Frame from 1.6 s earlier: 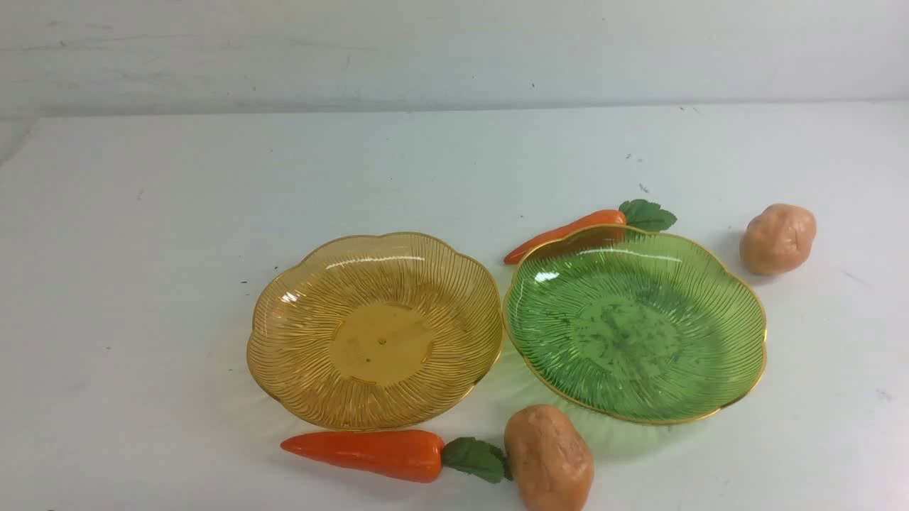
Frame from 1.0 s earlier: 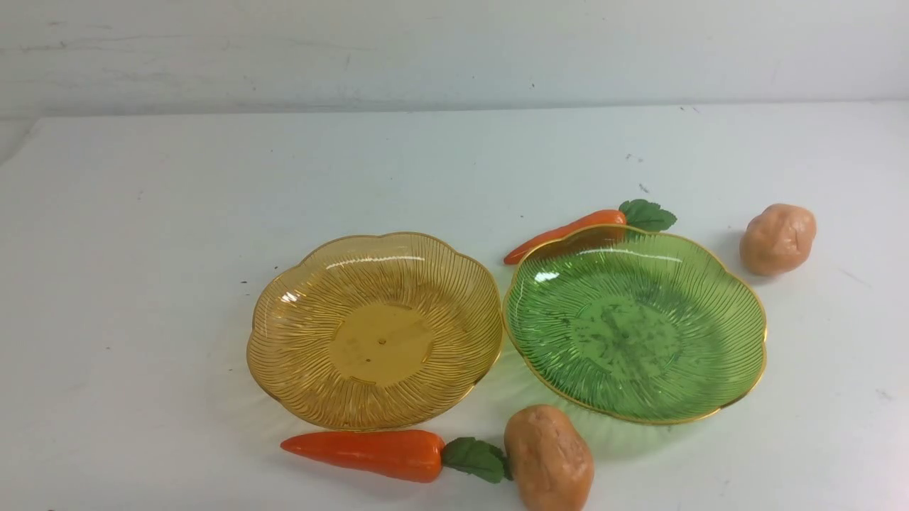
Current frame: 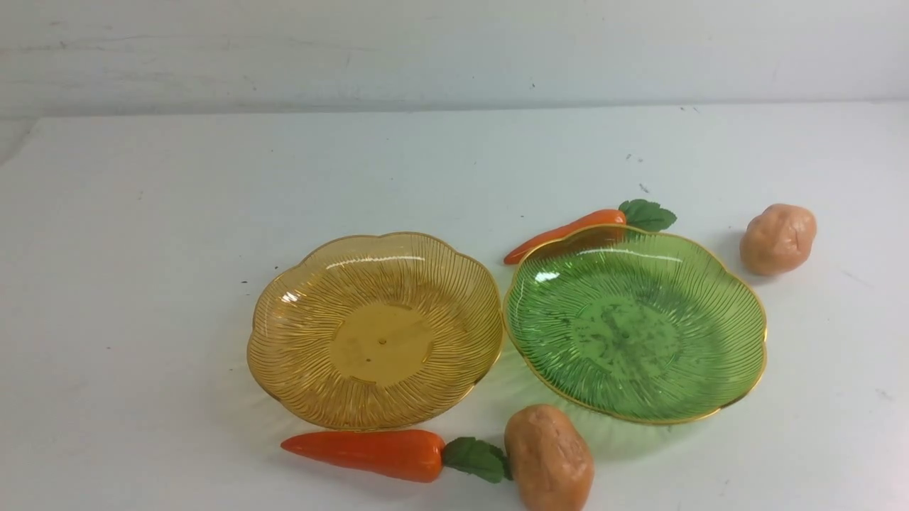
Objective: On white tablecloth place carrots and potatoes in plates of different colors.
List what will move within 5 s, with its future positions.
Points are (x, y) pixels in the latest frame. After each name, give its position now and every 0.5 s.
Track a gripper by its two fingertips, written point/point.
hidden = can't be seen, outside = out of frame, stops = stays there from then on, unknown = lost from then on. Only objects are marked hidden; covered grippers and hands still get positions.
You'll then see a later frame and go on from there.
thick toy carrot: (393, 456) (393, 456) (393, 456) (392, 459) (388, 468) (397, 460) (402, 456) (405, 454) (399, 424) (361, 263) (385, 295)
robot's left gripper: outside (138, 465)/(138, 465) (321, 493)/(322, 493) (426, 489)/(430, 504) (464, 462)/outside (438, 474)/outside (308, 454)/(318, 467) (324, 504)/outside outside (322, 306)/(340, 313) (349, 317)/(383, 332)
robot's right gripper: outside outside outside (902, 443)/(902, 443) (902, 444)/(902, 444) (900, 451)/(900, 451) (895, 471)/(895, 471) (894, 479)/(894, 479) (894, 478)/(894, 478) (869, 461)/(870, 461) (783, 448)/(783, 448)

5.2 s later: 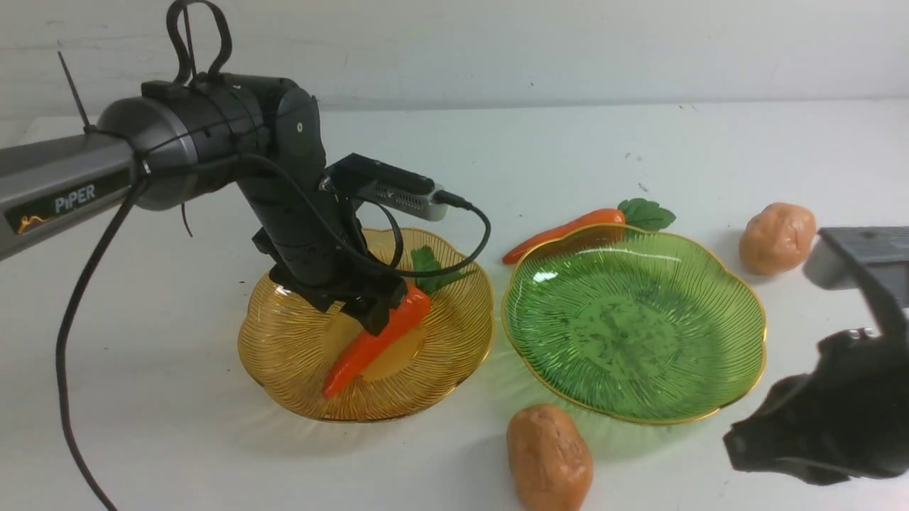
brown toy potato: (548, 458) (548, 458) (555, 458) (611, 396) (612, 355) (613, 315) (614, 274) stops
brown toy potato: (778, 238) (778, 238) (778, 238) (778, 238) (778, 238) (778, 238) (778, 238) (787, 214) (787, 159) (663, 349) (626, 369)
robot's left gripper: (342, 313)/(389, 332) (293, 205)/(293, 205) (209, 174)/(209, 174) (226, 311)/(226, 311) (229, 323)/(229, 323) (232, 309)/(232, 309) (232, 312)/(232, 312) (227, 325)/(227, 325) stops
robot's right gripper: (722, 452)/(727, 450) (530, 475)/(602, 451) (531, 487)/(593, 466) (670, 310)/(736, 305) (633, 294)/(710, 288) (753, 190)/(816, 184) (812, 193)/(869, 212) (755, 227)/(801, 245) (661, 240)/(709, 238) (602, 355)/(658, 329) (645, 161)/(694, 157)

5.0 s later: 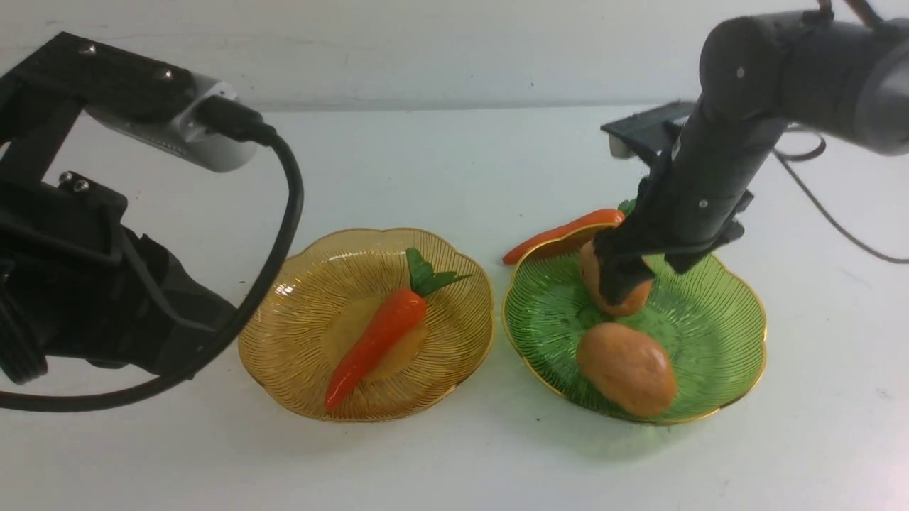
toy carrot with green leaves: (591, 231) (591, 231) (581, 226) (572, 221) (572, 221) (568, 221) (565, 221) (542, 178) (468, 128) (398, 227) (352, 294)
brown toy potato: (614, 274) (614, 273) (614, 273) (614, 273) (614, 273) (614, 273) (614, 273) (614, 273) (612, 271) (612, 272) (641, 267)
brown toy potato: (626, 369) (639, 334) (638, 340) stops
robot's left gripper: (227, 326)/(227, 326) (212, 345)/(212, 345) (201, 347)/(201, 347) (201, 347)/(201, 347) (199, 350)/(199, 350) (198, 353)/(198, 353) (190, 352)/(190, 352) (191, 335)/(191, 335) (185, 339)/(185, 339) (179, 344)/(179, 344) (175, 348)/(175, 348)
robot's right gripper: (645, 161)/(694, 157) (614, 227)/(643, 229) (603, 176)/(611, 179) (583, 190)/(624, 208) (567, 204)/(607, 222) (561, 204)/(590, 217) (529, 152)/(550, 171) (493, 67)/(520, 82) (375, 182)/(409, 186) (366, 232)/(410, 239) (380, 180)/(426, 186)

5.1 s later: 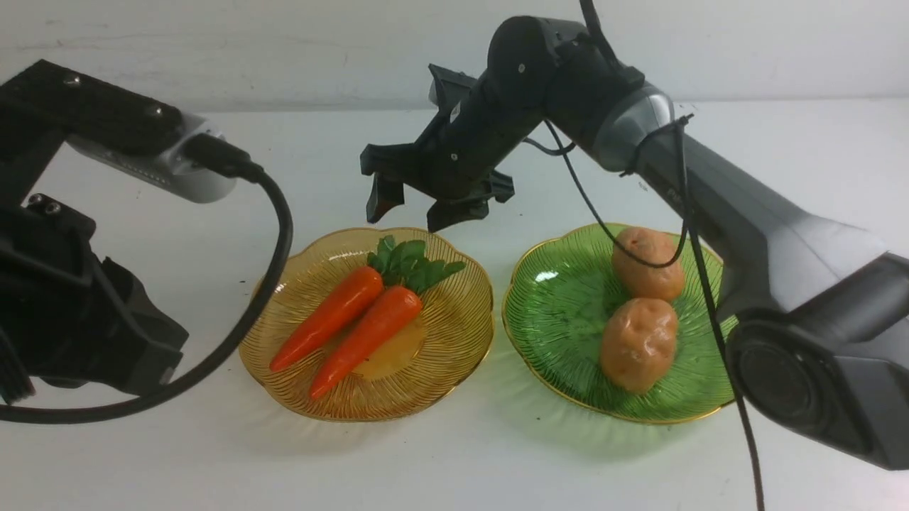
brown toy potato: (648, 265) (629, 266) (640, 267) stops
robot's left gripper: (175, 348)/(175, 348) (173, 348)/(173, 348) (158, 344)/(158, 344) (44, 343)/(44, 343) outside outside outside outside outside stops
robot's right gripper: (408, 136)/(443, 137) (588, 81)/(588, 81) (738, 83)/(738, 83) outside outside outside outside stops

